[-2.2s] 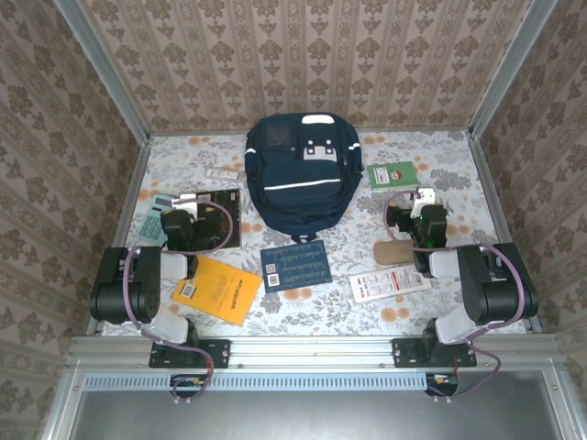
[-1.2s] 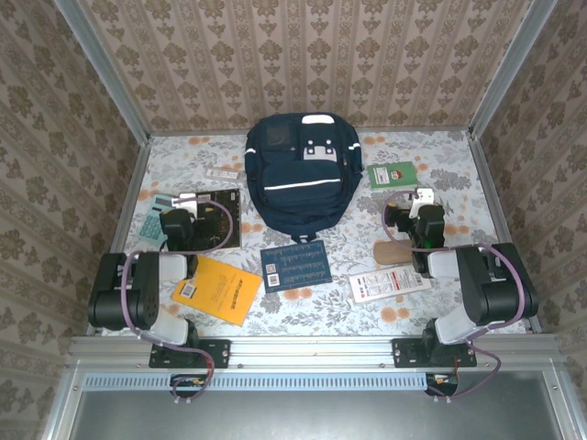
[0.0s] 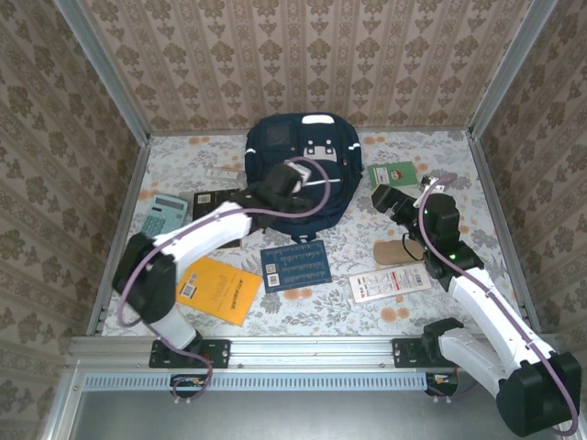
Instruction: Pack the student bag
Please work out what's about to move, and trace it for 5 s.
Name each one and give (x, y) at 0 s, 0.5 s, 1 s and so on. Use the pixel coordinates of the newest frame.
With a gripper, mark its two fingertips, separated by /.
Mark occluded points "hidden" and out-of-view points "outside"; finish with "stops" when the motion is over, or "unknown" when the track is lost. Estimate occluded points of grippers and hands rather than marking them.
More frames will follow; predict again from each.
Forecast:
navy backpack: (304, 173) (304, 173) (302, 174) (295, 176) (288, 178) (282, 181) (280, 184) (278, 187) stops
black book: (216, 219) (216, 219) (215, 219) (208, 219) (201, 219) (196, 219) (192, 219) stops
light blue calculator: (163, 219) (163, 219) (162, 219) (157, 220) (152, 221) (148, 222) (145, 222) stops
small clear stationery case: (222, 173) (222, 173) (221, 173) (214, 171) (208, 170) (204, 168) stops
left gripper: (314, 202)/(306, 216) (328, 210)/(318, 221) (331, 202)/(320, 214) (328, 199)/(316, 211) (324, 196)/(312, 208) (320, 199)/(308, 210) (314, 209)/(302, 219) (307, 219)/(296, 228) (300, 218)/(292, 225) stops
right gripper: (379, 186)/(372, 205) (378, 191)/(372, 210) (378, 192)/(372, 211) (378, 192)/(372, 211) (378, 192)/(372, 211) (373, 194)/(366, 212) (360, 198)/(354, 216) (346, 202)/(341, 219) (334, 205)/(330, 222) (329, 216)/(327, 232) (323, 212)/(322, 226)

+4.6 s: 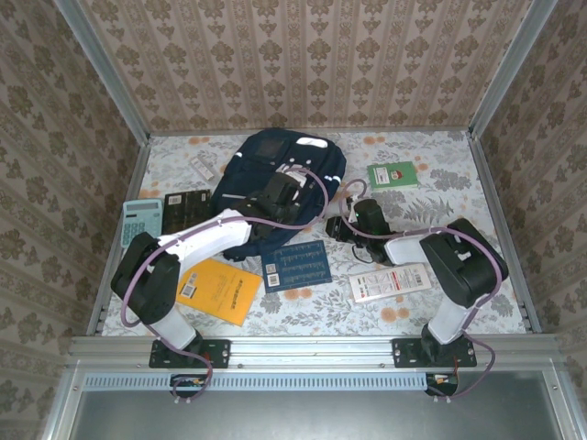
left gripper: (298, 217)/(292, 224) (298, 216)/(291, 223) (297, 216)/(291, 222) (299, 224)/(291, 232) (302, 240)/(290, 249) (303, 249)/(288, 258) (300, 234)/(291, 241) (292, 226)/(286, 232) stops
right gripper: (328, 219)/(327, 234) (322, 210)/(321, 224) (316, 201)/(315, 215) (317, 199)/(316, 210) (325, 193)/(324, 201) (335, 189)/(332, 199) (334, 193)/(332, 206) (324, 205)/(322, 222) (317, 206)/(316, 222) (311, 203)/(311, 218) (313, 205)/(313, 218)

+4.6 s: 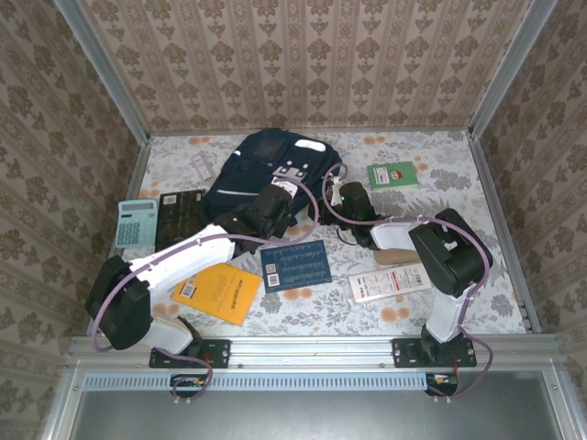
navy backpack: (271, 185) (271, 185) (272, 185) (272, 185) (275, 185) (275, 184) (276, 182) (279, 178) stops
left gripper: (290, 225)/(284, 231) (289, 225)/(283, 230) (287, 224)/(282, 229) (286, 223)/(281, 228) (285, 223)/(280, 228) (284, 221)/(279, 226) (283, 211)/(278, 216) (286, 197)/(283, 203) (286, 197)/(282, 205) (293, 246)/(279, 253) (305, 251)/(291, 257)
right gripper: (310, 203)/(310, 217) (314, 205)/(314, 218) (318, 208)/(318, 218) (320, 212)/(320, 219) (318, 215)/(318, 223) (291, 225)/(293, 231) (288, 225)/(290, 232) (287, 222)/(288, 229) (303, 215)/(303, 224) (324, 208)/(323, 219) (326, 204)/(324, 215)

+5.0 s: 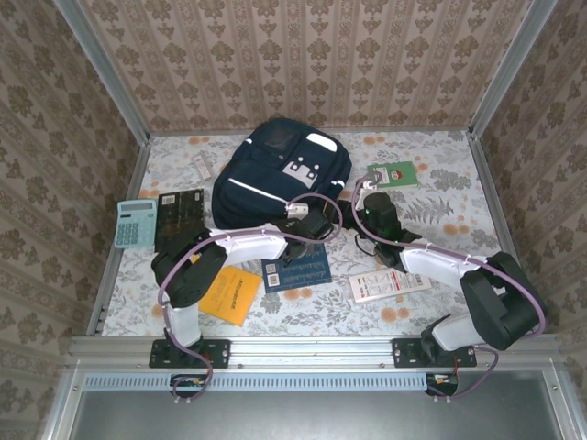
navy backpack: (281, 177) (281, 177) (281, 177) (281, 177) (282, 178) (282, 179) (286, 181) (292, 182) stops
left gripper: (305, 251)/(291, 257) (308, 249)/(296, 255) (312, 247)/(301, 253) (314, 246)/(303, 253) (304, 252)/(294, 257) (294, 257)/(285, 261) (281, 250)/(275, 255) (267, 236)/(264, 241) stops
right gripper: (326, 204)/(324, 215) (333, 202)/(331, 215) (341, 200)/(338, 214) (345, 198)/(341, 213) (331, 199)/(328, 212) (317, 200)/(316, 211) (321, 198)/(320, 208) (337, 196)/(334, 203) (321, 207)/(318, 214) (306, 217)/(303, 226) (293, 225)/(291, 235)

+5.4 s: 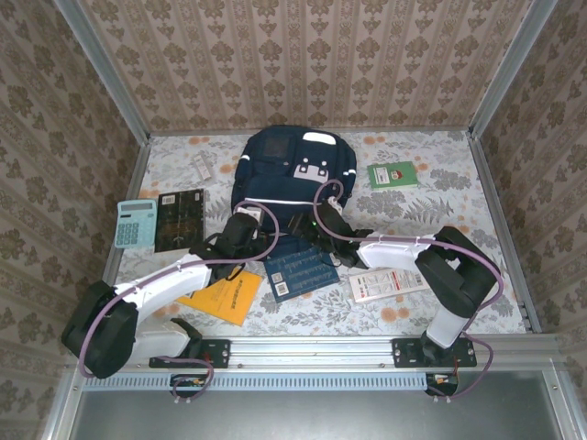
navy backpack: (293, 186) (291, 185) (292, 180) (299, 174) (295, 180) (295, 180) (294, 178) (292, 177) (287, 176) (283, 176) (282, 175)
left gripper: (270, 239)/(268, 245) (269, 238)/(267, 244) (262, 226)/(260, 231) (259, 211)/(257, 216) (270, 224)/(268, 229) (271, 226)/(270, 232) (272, 227)/(270, 233) (273, 228)/(271, 233) (273, 229)/(271, 234) (272, 228)/(270, 234) (267, 224)/(265, 229)
right gripper: (293, 219)/(290, 226) (311, 215)/(308, 222) (328, 197)/(326, 204) (342, 181)/(339, 187) (338, 179)/(332, 193) (308, 207)/(305, 221) (305, 204)/(303, 213) (302, 201)/(300, 207) (298, 201)/(296, 208) (297, 202)/(295, 209) (308, 198)/(306, 204)

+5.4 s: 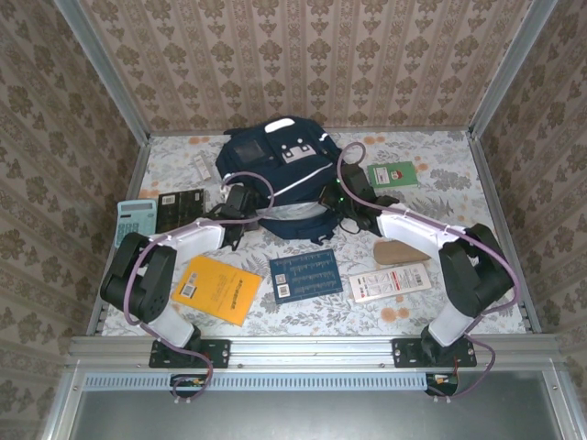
blue book: (305, 276) (305, 276) (305, 276) (305, 276) (305, 276) (305, 276) (301, 272) (297, 265) (296, 264) (301, 269) (305, 273)
left gripper: (260, 217)/(258, 223) (250, 203)/(249, 209) (256, 205)/(253, 219) (282, 228)/(277, 243) (292, 247)/(289, 264) (300, 244)/(298, 261) (295, 246)/(293, 262) (289, 244)/(288, 259) (290, 249)/(289, 263) (290, 258)/(288, 273) (290, 267)/(288, 282)
right gripper: (322, 192)/(319, 199) (336, 192)/(333, 198) (342, 183)/(337, 199) (347, 220)/(344, 239) (331, 265)/(330, 284) (310, 294)/(314, 314) (300, 283)/(302, 302) (301, 264)/(301, 283) (299, 259)/(299, 276) (311, 259)/(310, 276) (321, 259)/(320, 277)

